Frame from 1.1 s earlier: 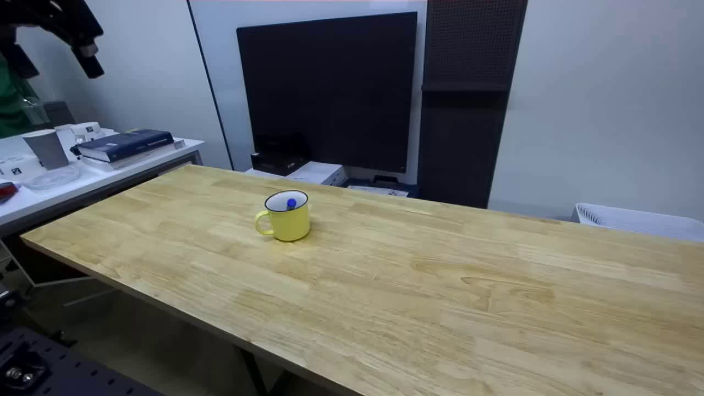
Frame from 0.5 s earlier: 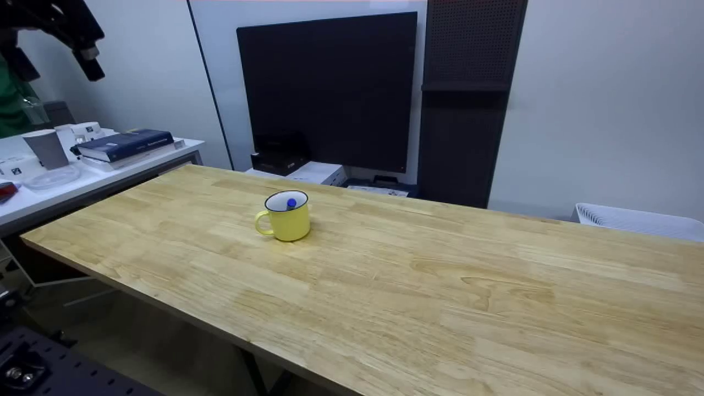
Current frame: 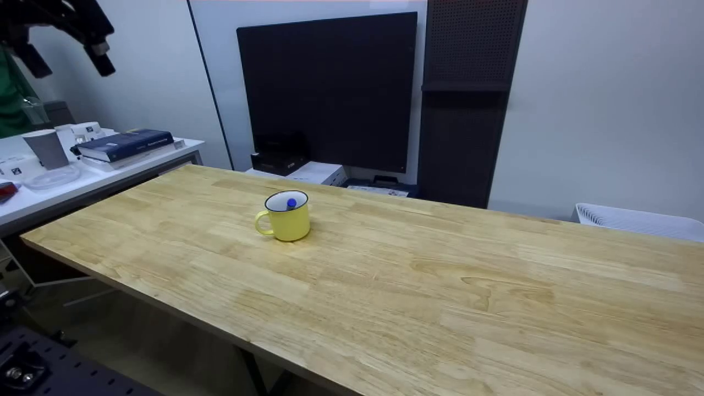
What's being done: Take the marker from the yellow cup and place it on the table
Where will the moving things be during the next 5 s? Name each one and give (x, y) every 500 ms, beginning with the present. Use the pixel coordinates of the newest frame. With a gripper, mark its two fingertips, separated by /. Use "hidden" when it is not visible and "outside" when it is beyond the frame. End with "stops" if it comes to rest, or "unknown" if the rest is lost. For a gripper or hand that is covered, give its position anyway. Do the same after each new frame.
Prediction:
gripper: (109, 70)/(49, 71) (245, 72)/(195, 81) (305, 111)/(260, 117) (299, 132)/(253, 137) (306, 163)/(260, 170) (306, 172)/(262, 180) (310, 182)/(267, 191) (317, 189)/(276, 199) (308, 192)/(269, 202) (300, 200)/(279, 205) (298, 202)/(288, 205)

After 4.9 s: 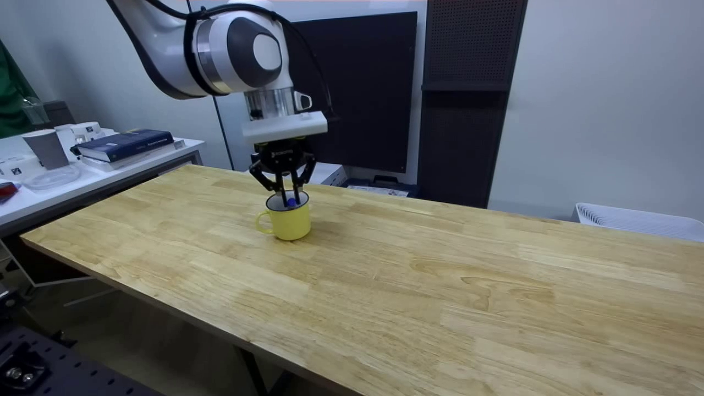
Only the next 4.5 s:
blue-capped marker: (293, 217) (294, 197) (295, 156) (330, 129) (350, 169) (360, 204) (340, 205) (320, 203) (325, 210) (326, 219)
gripper: (297, 203)/(288, 205) (300, 187)/(291, 189) (297, 142)/(286, 144) (330, 110)/(318, 115) (349, 155)/(337, 160) (358, 191)/(347, 197) (324, 200)/(315, 203) (322, 197)/(312, 200) (330, 207)/(320, 209) (329, 217)/(318, 218)

